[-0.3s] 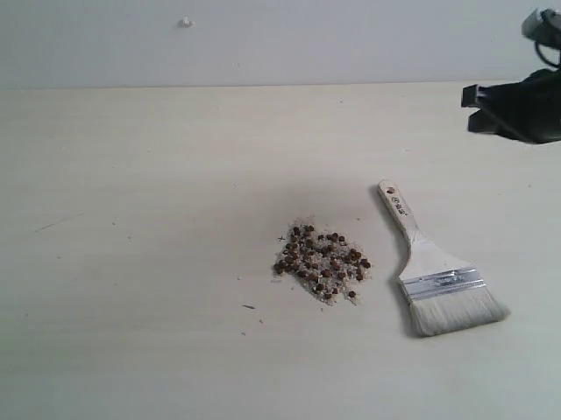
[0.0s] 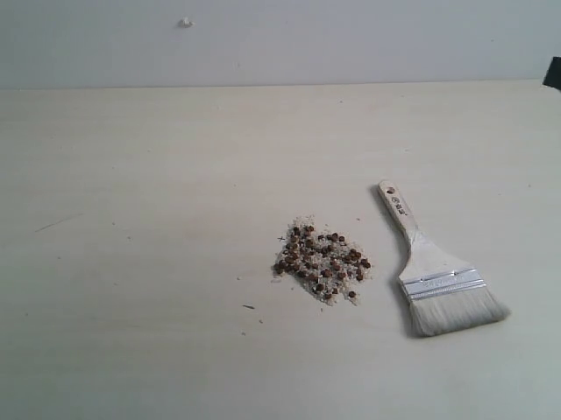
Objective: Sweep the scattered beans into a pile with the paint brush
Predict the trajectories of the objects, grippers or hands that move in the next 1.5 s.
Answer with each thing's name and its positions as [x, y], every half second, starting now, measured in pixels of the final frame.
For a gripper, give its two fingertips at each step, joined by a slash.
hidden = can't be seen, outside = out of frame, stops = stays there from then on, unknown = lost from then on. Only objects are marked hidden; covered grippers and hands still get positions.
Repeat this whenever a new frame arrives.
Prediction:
robot's right gripper: [557, 66]/[557, 66] outside outside outside

